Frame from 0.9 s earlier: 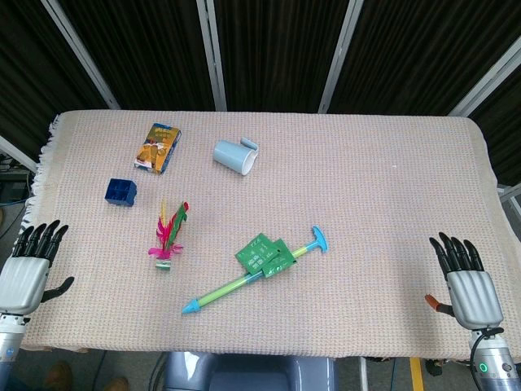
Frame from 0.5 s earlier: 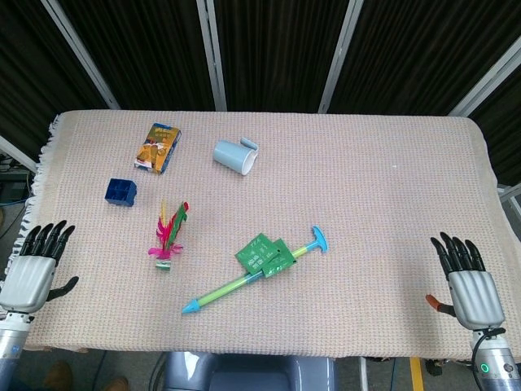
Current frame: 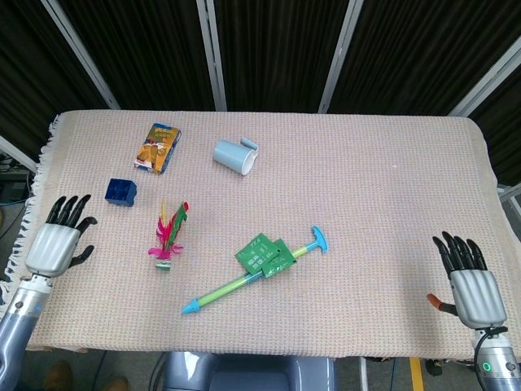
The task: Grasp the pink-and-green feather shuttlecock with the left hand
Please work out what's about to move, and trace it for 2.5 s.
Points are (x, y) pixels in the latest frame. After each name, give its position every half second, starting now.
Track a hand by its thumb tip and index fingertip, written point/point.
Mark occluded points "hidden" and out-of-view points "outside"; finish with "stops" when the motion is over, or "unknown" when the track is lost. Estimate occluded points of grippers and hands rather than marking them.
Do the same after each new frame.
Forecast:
pink-and-green feather shuttlecock: (168, 236) (168, 236) (168, 236) (174, 236) (176, 236) (173, 260)
left robot hand: (92, 247)/(96, 222) (129, 222)/(135, 199) (158, 221)/(167, 199) (168, 219)/(173, 207) (167, 222)/(174, 206) (172, 257)/(181, 246)
right robot hand: (428, 296)/(433, 238) (432, 290)/(438, 233) (433, 288)/(440, 231) (431, 285)/(438, 228) stops

